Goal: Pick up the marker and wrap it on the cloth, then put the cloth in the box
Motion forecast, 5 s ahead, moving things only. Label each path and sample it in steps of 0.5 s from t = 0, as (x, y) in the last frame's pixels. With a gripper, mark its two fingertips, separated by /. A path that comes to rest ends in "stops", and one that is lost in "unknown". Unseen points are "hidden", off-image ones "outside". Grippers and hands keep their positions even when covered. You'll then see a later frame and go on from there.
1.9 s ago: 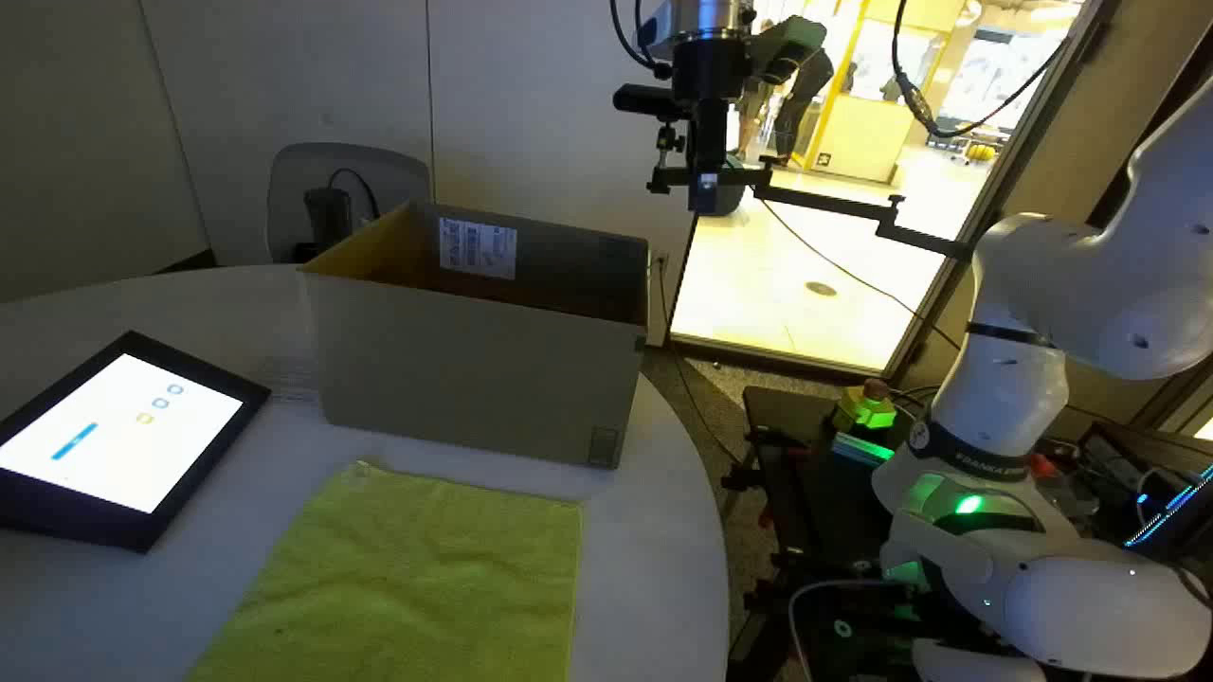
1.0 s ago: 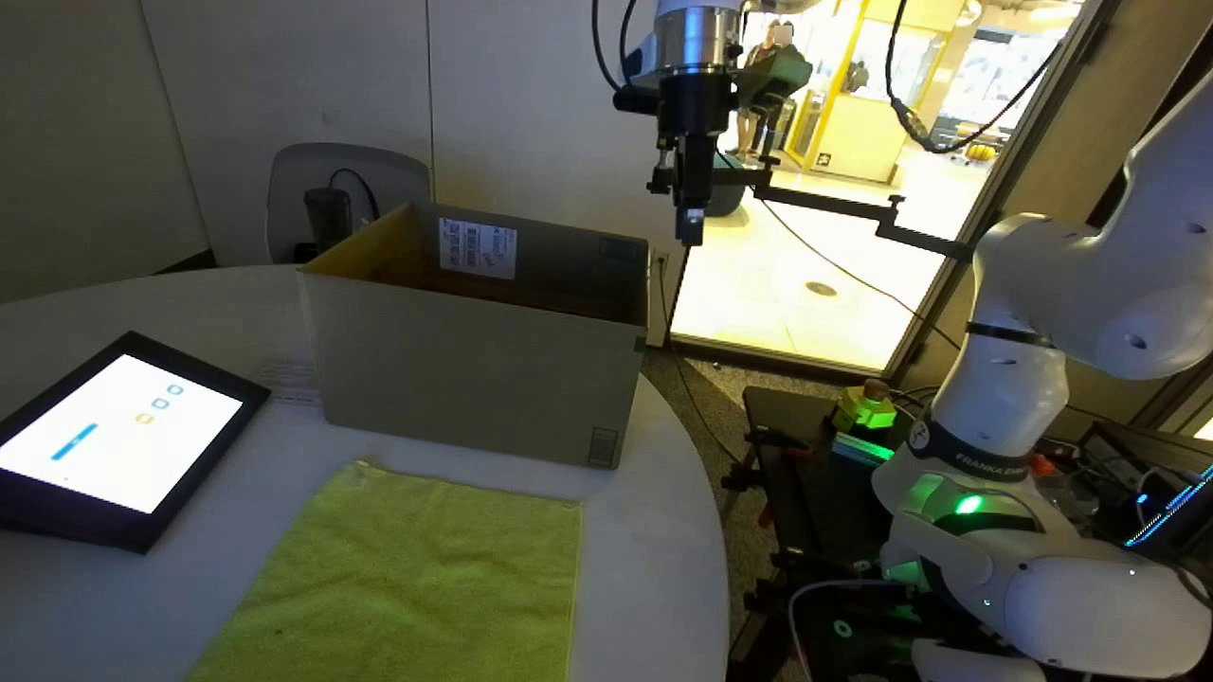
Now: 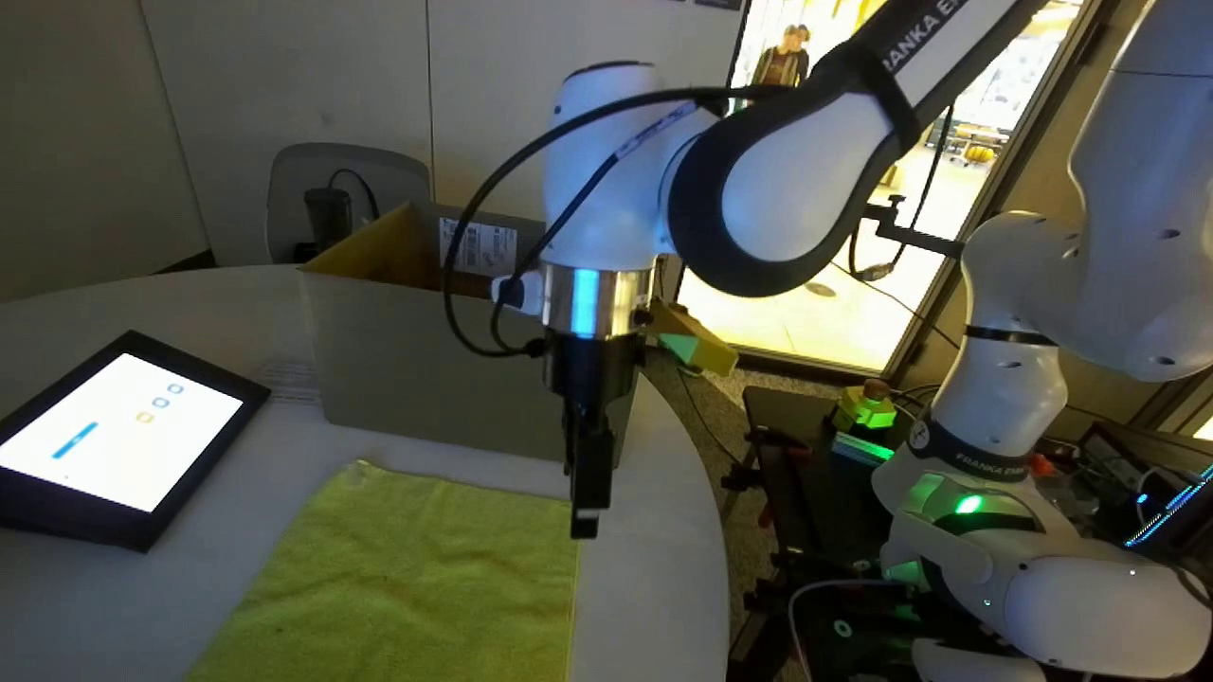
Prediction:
gripper: (573, 473)/(583, 531) (504, 587)/(494, 670) (432, 663)/outside outside outside outside outside outside outside outside outside

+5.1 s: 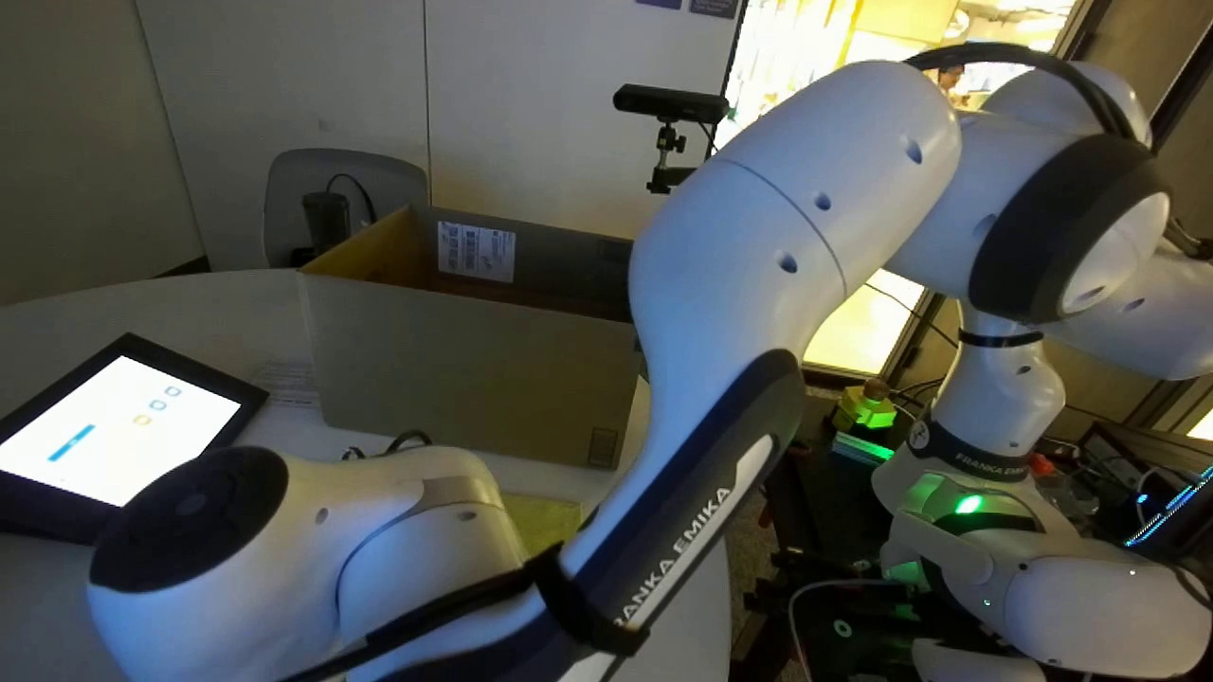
black and white marker: hidden (358, 642) (384, 618) (412, 592) (440, 566) (438, 568) (438, 568) (438, 568) (440, 566) (446, 557) (455, 549)
gripper: outside (369, 639)/(365, 655) (433, 569)/(430, 581) (444, 561)/(439, 571) (450, 564)/(445, 575) (461, 542)/(439, 587) (496, 492)/(461, 549) (548, 498)/(510, 545) (568, 515)/(529, 557) (563, 518)/(529, 550) (550, 537)/(542, 544)

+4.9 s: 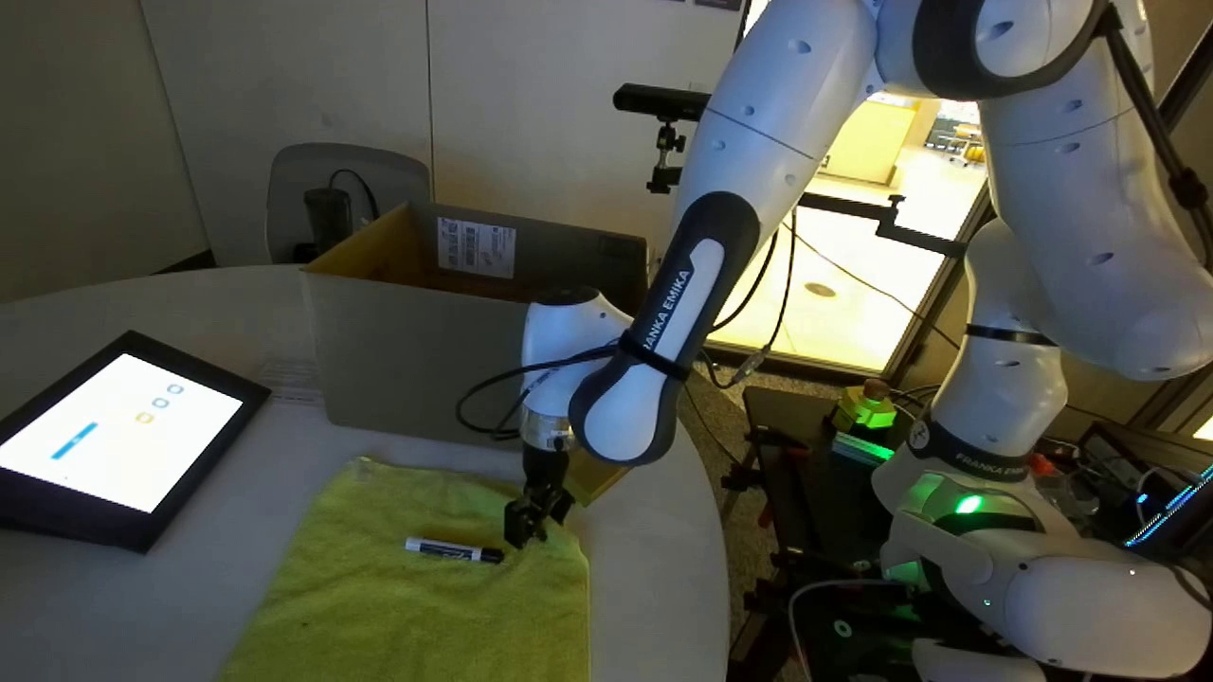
yellow-green cloth: (421, 593) (422, 595) (423, 595) (421, 603) (429, 623) (438, 646) stops
gripper: (552, 534)/(540, 544) (544, 549)/(542, 551) (539, 544)/(538, 546) (541, 559)/(539, 561) (543, 638)/(543, 640) outside outside outside (522, 657)/outside (454, 579)/(424, 656) (424, 571)/(410, 643)

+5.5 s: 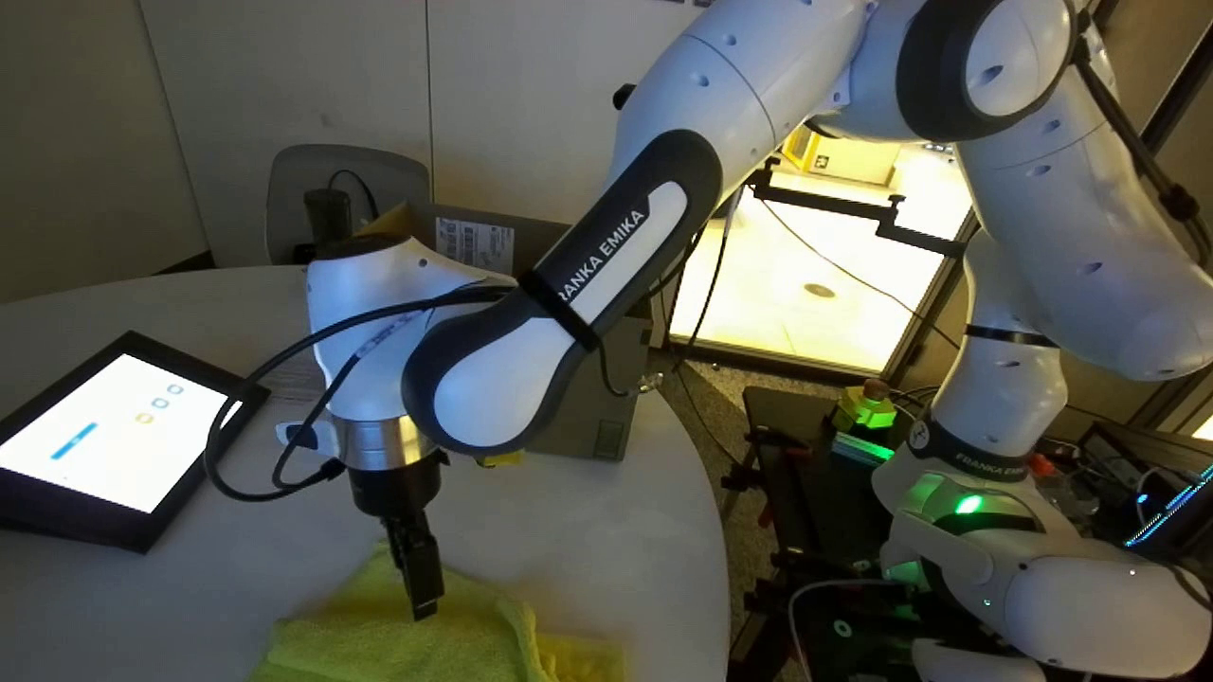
yellow-green cloth: (432, 646) (432, 646) (432, 646) (432, 646) (430, 645) (414, 639) (406, 629) (404, 626) (409, 640) (453, 658) (477, 666)
gripper: (402, 550)/(425, 609) (397, 553)/(449, 592) (379, 570)/(445, 595) (358, 580)/(424, 607) (360, 588)/(416, 612) (373, 587)/(391, 595) (408, 559)/(412, 561) (401, 543)/(405, 546) (413, 572)/(418, 575) (493, 615)/(497, 619) outside

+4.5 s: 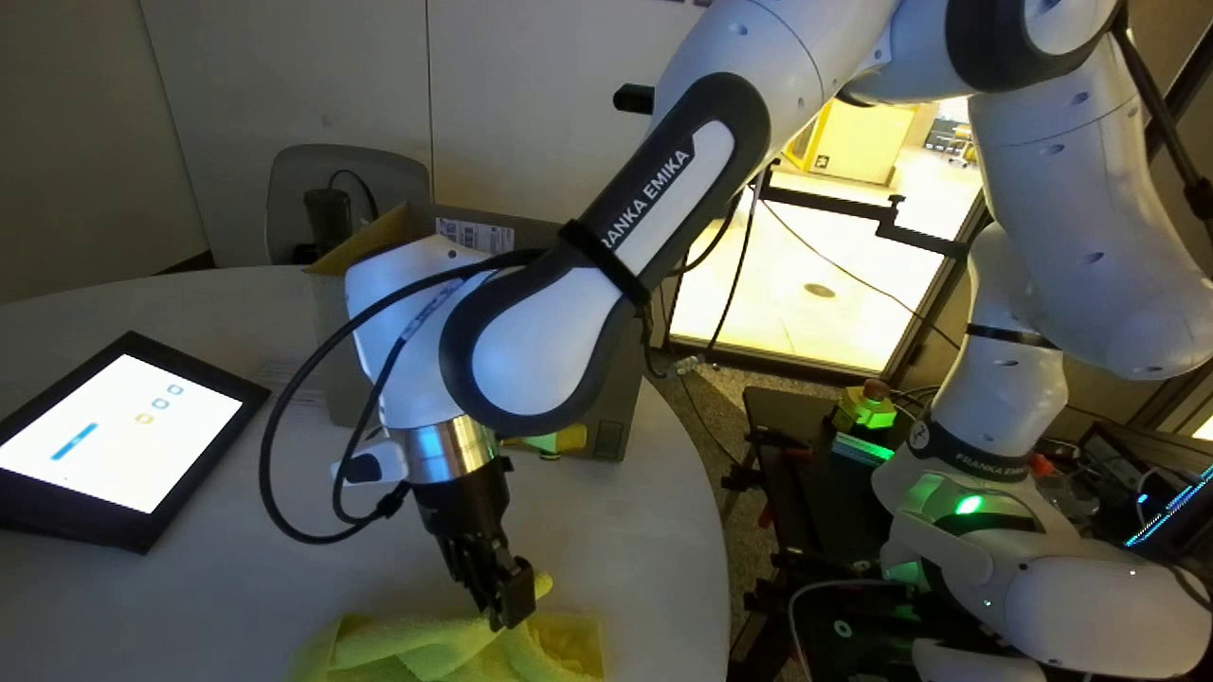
yellow-green cloth: (457, 659) (478, 666) (485, 668) (487, 666) (487, 665) (487, 665) (487, 665) (487, 665) (486, 665) (483, 665) (468, 657)
gripper: (498, 619)/(502, 623) outside outside outside (478, 679)/outside (475, 673)/outside (455, 671)/outside (438, 653)/outside (448, 659)/outside (456, 672)/outside (458, 673)/(459, 674)

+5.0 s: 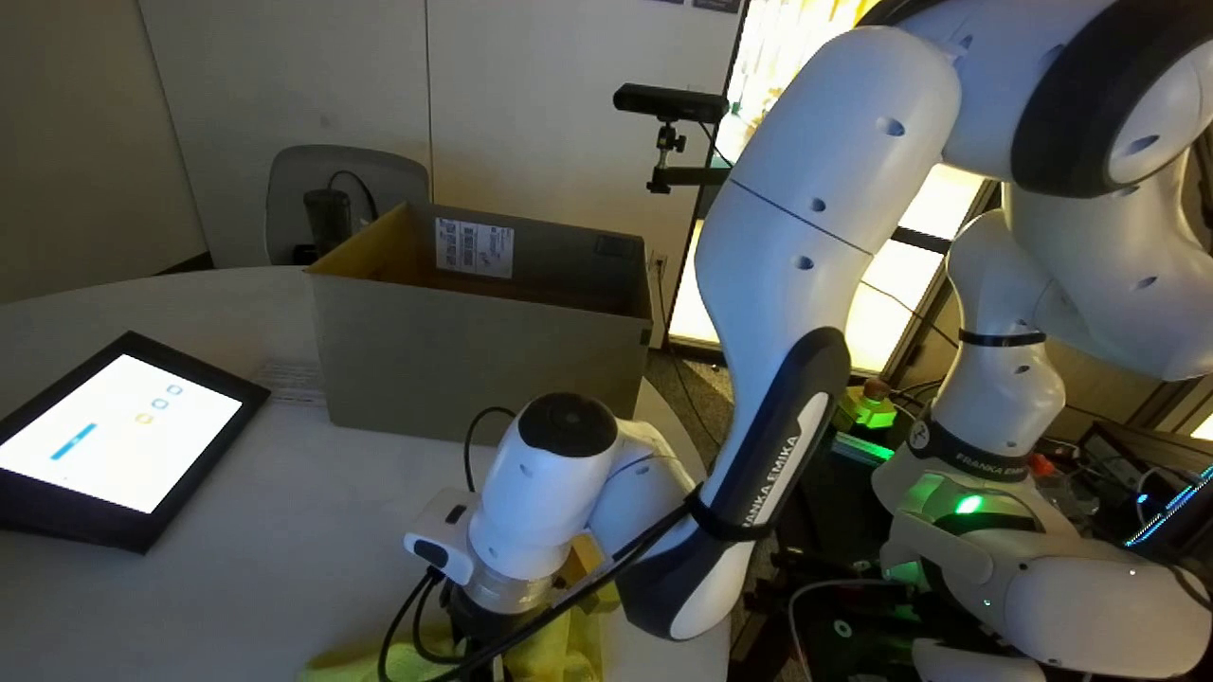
yellow-green cloth: (468, 657) (408, 604) (373, 476) (375, 334) (419, 234) (500, 249) (534, 280) hidden hidden hidden hidden
gripper: (458, 673)/(459, 674) (406, 586)/(406, 587) (361, 452)/(360, 454) (361, 287)/(360, 289) (410, 191)/(409, 192) (495, 213)/(494, 214) (538, 255)/(537, 256) (544, 259)/(522, 271) (541, 233)/(499, 256) (533, 203)/(487, 226) (544, 189)/(502, 208)

